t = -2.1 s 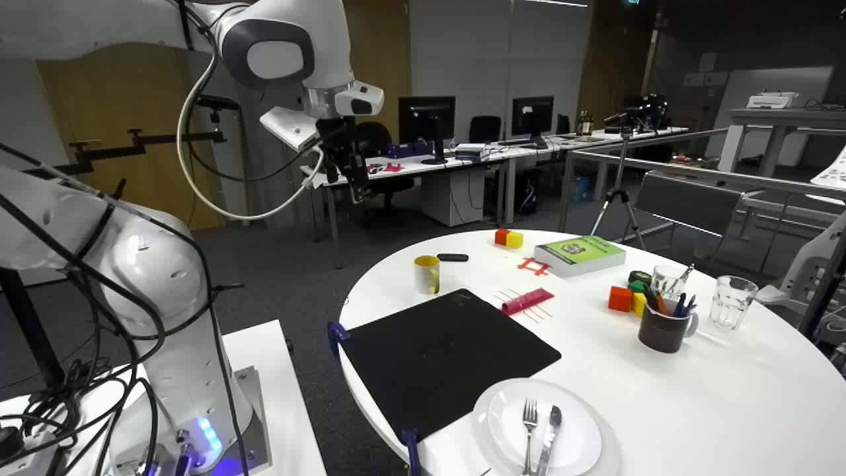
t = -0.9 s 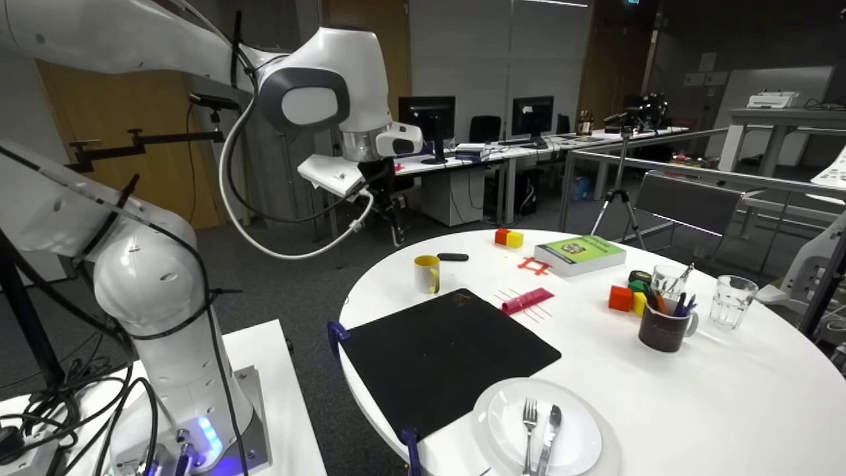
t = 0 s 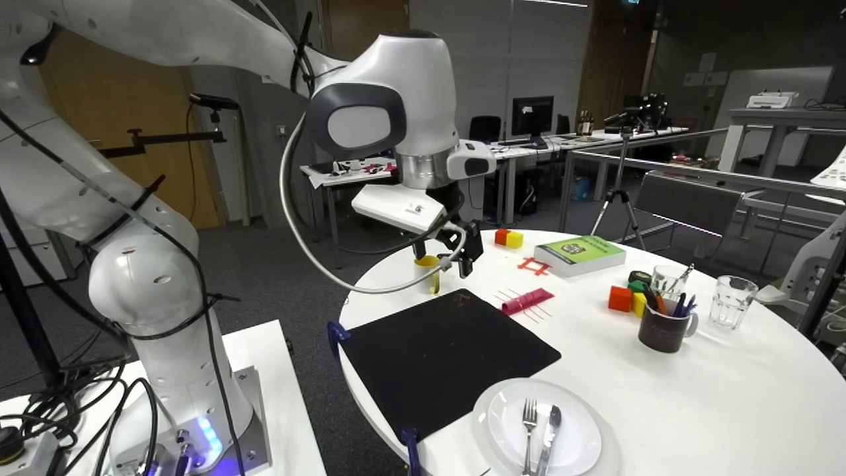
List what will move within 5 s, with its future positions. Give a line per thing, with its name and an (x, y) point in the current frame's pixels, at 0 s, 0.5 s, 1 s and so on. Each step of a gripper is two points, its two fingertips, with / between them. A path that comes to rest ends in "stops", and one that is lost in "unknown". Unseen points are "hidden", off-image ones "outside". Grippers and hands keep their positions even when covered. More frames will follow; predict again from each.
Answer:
gripper: (467, 276)/(425, 260) (490, 296)/(442, 279) (489, 296)/(442, 280) (488, 300)/(441, 285) (506, 345)/(456, 330) (517, 368)/(467, 354) (522, 372)/(473, 359) (537, 388)/(487, 376) (540, 412)/(487, 402) (540, 432)/(485, 421) (540, 431)/(485, 419)

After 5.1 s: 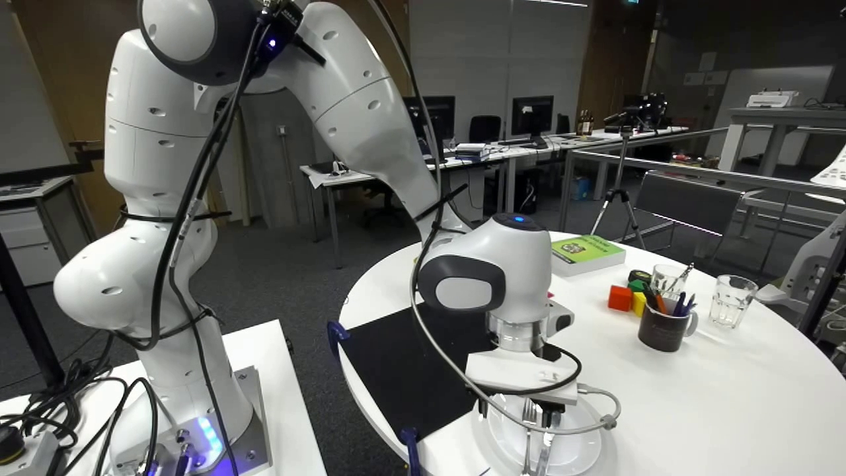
gripper: (543, 426)/(488, 416) (542, 427)/(489, 419) (540, 429)/(487, 421) (538, 432)/(486, 425) (535, 434)/(493, 427) (539, 434)/(499, 428) (544, 442)/(503, 437) (539, 448)/(510, 444) (531, 449)/(517, 447) (526, 448)/(523, 448) (528, 447)/(524, 446)

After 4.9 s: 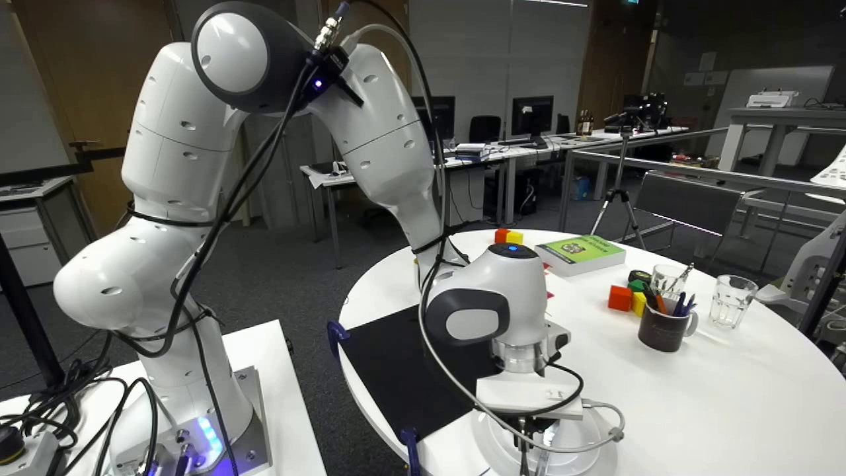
silver fork: (526, 436) (532, 435) (537, 418) (541, 395) (527, 376) (507, 359) (487, 346) (464, 339) (451, 333) stops
gripper: (527, 448)/(523, 447) (534, 443)/(531, 443) (542, 422)/(539, 422) (549, 395)/(545, 395) (533, 381)/(530, 381) (511, 363)/(508, 362) (485, 349)/(483, 348) (464, 344)/(462, 343) (450, 337)/(449, 336) stops

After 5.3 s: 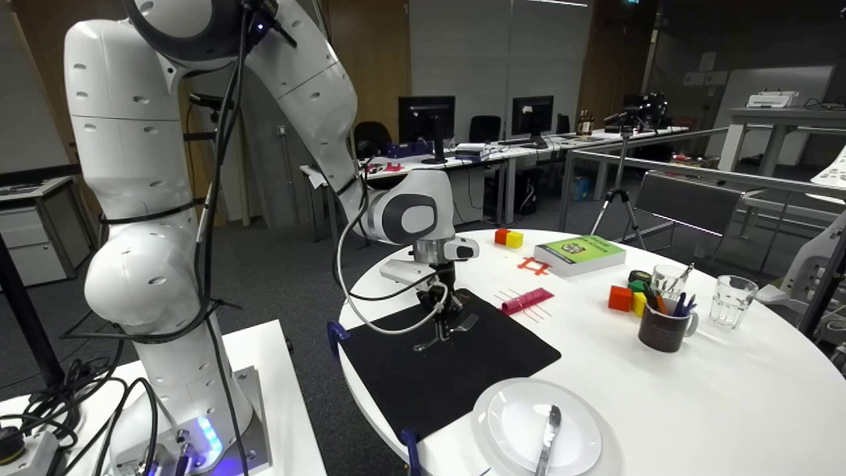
silver fork: (447, 335) (451, 340) (455, 345) (460, 352) (459, 354) (460, 360) (461, 365) (467, 369) (471, 372) stops
gripper: (445, 338)/(443, 337) (446, 343)/(444, 343) (454, 349)/(452, 348) (457, 357)/(455, 356) (456, 359)/(454, 358) (454, 363)/(452, 362) (458, 369)/(457, 368) (465, 374)/(463, 373) (468, 376)/(466, 375) stops

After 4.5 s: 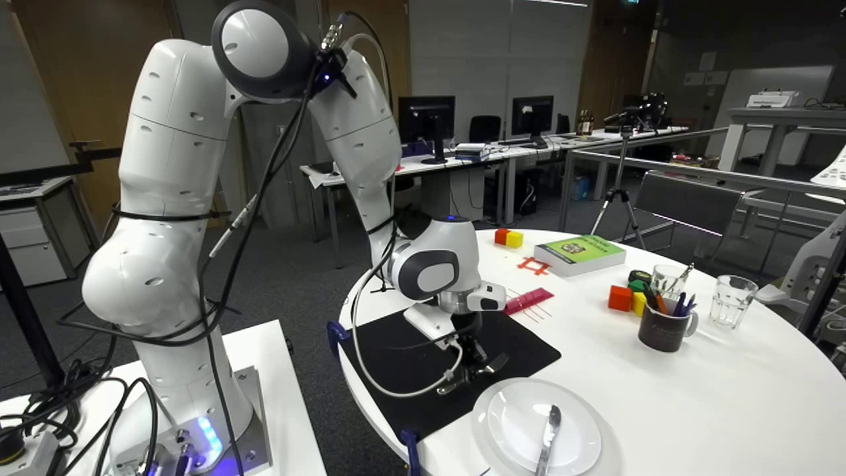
gripper: (471, 379)/(469, 378) (470, 381)/(468, 380) (468, 384)/(466, 383) (476, 388)/(459, 374) (478, 380)/(451, 361) (488, 364)/(460, 347) (500, 359)/(468, 342) (515, 369)/(476, 352) (538, 378)/(492, 365) (552, 409)/(500, 397) (563, 433)/(508, 417)

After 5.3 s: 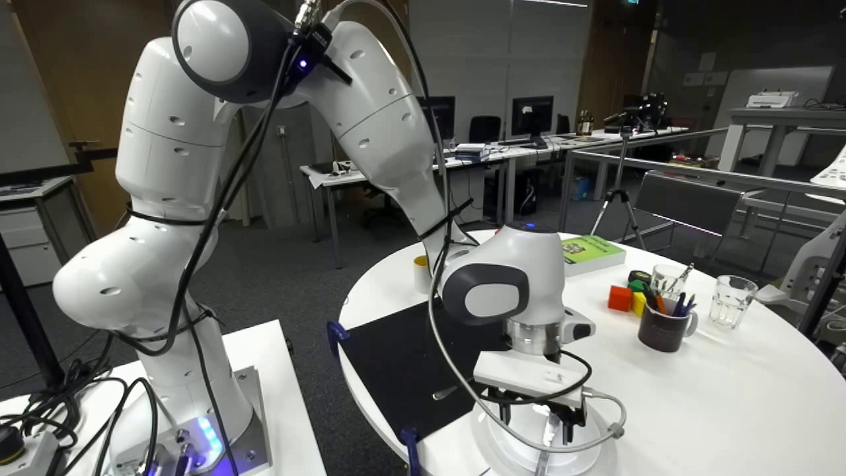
silver table knife: (547, 443) (547, 443) (547, 443) (549, 444) (551, 438) (551, 402) (539, 358) (505, 335) (469, 320) (435, 312) (418, 308)
gripper: (565, 440)/(510, 424) (569, 453)/(515, 436) (567, 461)/(526, 447) (556, 454)/(546, 452) (557, 441)/(549, 439) (558, 406)/(550, 405) (546, 363)/(539, 362) (513, 334)/(507, 334) (471, 321)/(466, 320) (436, 313)/(432, 312) (415, 311)/(412, 309)

